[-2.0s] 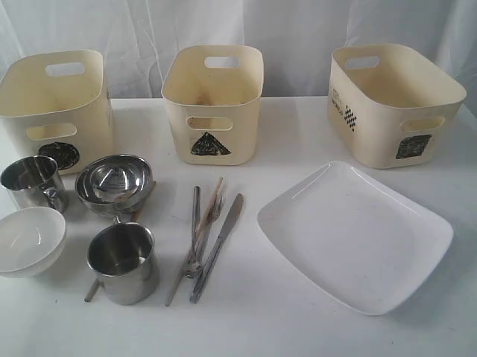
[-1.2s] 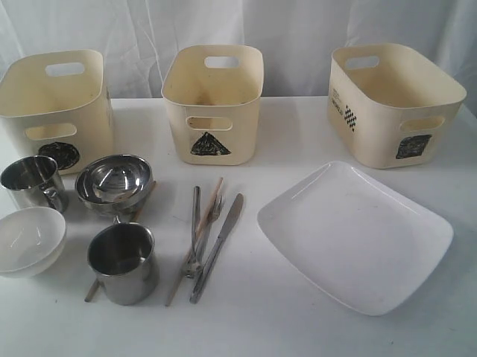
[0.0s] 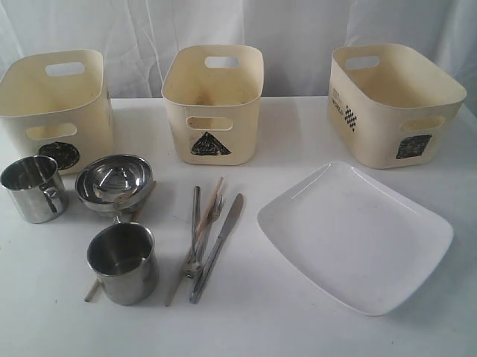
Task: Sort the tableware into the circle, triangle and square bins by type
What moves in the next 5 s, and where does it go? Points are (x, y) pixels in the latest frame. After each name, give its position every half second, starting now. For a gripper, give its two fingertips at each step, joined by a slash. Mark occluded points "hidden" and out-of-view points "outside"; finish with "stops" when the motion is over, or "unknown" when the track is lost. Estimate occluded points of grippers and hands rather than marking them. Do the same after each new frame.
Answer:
white ceramic bowl: hidden (50, 77) (53, 119) (54, 125) (54, 126) hidden hidden hidden hidden hidden hidden
small steel mug: (34, 189) (34, 189) (34, 189) (34, 190) (25, 191) hidden (48, 65) (43, 109) stops
cream bin with circle mark: (56, 112) (56, 112) (55, 112) (55, 112) (55, 112) (58, 95) stops
robot's left gripper: outside (39, 10)/(54, 10) outside outside/(36, 132) (21, 136)/(27, 135) outside (42, 17)/(64, 15) (67, 44)/(69, 43) outside (40, 105)/(52, 102) (73, 148)/(106, 136)

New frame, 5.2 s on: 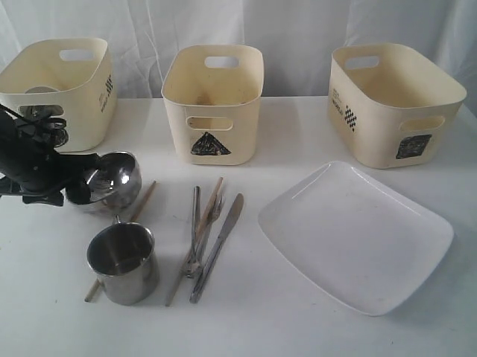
small steel mug: (43, 109) (43, 109) (43, 109) (43, 109) (51, 107) stops
steel bowl: (104, 183) (72, 94) (40, 4) (66, 51) (76, 83) (79, 93) stops
large steel mug: (123, 262) (123, 262) (123, 262) (123, 262) (123, 262) (123, 262) (123, 264) (124, 267) (124, 270) (120, 269) (76, 184)
robot's left gripper: (79, 156)/(108, 145) (83, 128)/(90, 126) outside outside (46, 11)/(78, 16) outside (102, 161)/(130, 158) (113, 171)/(141, 176) (110, 171)/(138, 178) (108, 205)/(135, 213) (108, 187)/(113, 190)

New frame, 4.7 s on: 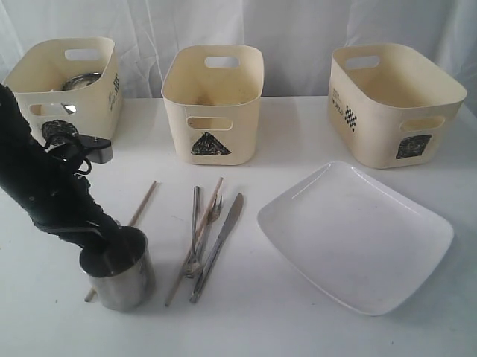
large steel mug: (117, 268) (49, 129) hidden (66, 63) (86, 70) stops
robot's left gripper: (116, 198)/(131, 203) (47, 32)/(53, 37) outside outside outside outside stops

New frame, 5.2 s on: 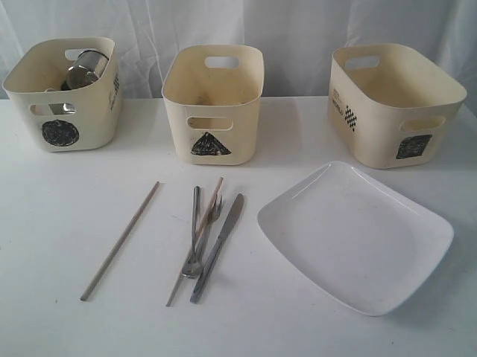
wooden chopstick: (121, 241) (121, 241) (121, 241) (121, 241) (121, 241) (121, 241) (124, 242) (134, 240) (136, 239) (136, 238) (128, 195)
robot's right gripper: outside outside (411, 76)/(411, 76) (178, 169)/(178, 169) (72, 209)/(72, 209) (75, 233)/(75, 233) (96, 262)/(97, 262) (125, 257)/(125, 257) (118, 242)/(155, 221) (143, 246)/(149, 243) (142, 213)/(145, 211)

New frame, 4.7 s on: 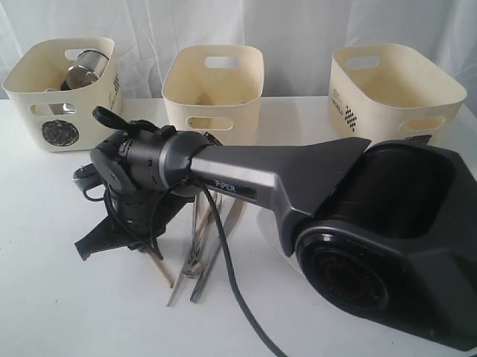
wooden chopstick: (136, 236) (122, 168) (154, 143) (252, 77) (270, 26) (233, 34) (214, 85) (211, 121) hidden hidden hidden
robot's right gripper: (146, 246)/(149, 244) (128, 177)/(132, 176) (160, 148)/(164, 147) (274, 88)/(277, 88) (271, 12)/(274, 13) (223, 50)/(225, 50) (211, 71)/(224, 72) (254, 164)/(254, 164) (167, 206)/(170, 206) (169, 209)/(176, 207) (173, 239)/(204, 230)

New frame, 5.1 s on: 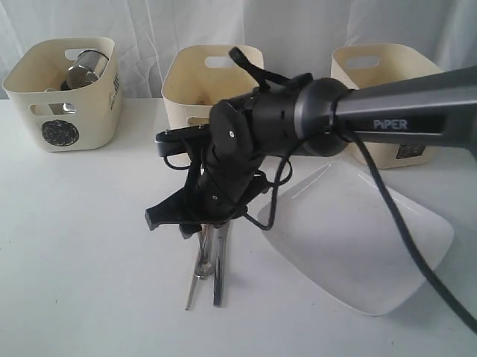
wooden chopstick: (202, 243) (202, 243) (204, 243) (206, 242) (206, 242) (207, 242) (209, 242) stops
steel spoon: (200, 235) (200, 235) (201, 235) (202, 236) (202, 239) (201, 239) (201, 235) (209, 229) (253, 163) (251, 108) (237, 55)
steel fork: (210, 236) (210, 236) (211, 236) (212, 236) (212, 236) (212, 235) (215, 234) (224, 234) stops
robot's right gripper: (183, 233)/(213, 222) (195, 249)/(225, 237) (192, 268)/(221, 256) (203, 258)/(210, 255) (201, 250)/(214, 241) (168, 230)/(193, 215) (182, 245)/(206, 230) (197, 240)/(201, 238) (230, 161)/(234, 161) (251, 56)/(253, 57) (232, 33)/(235, 33)

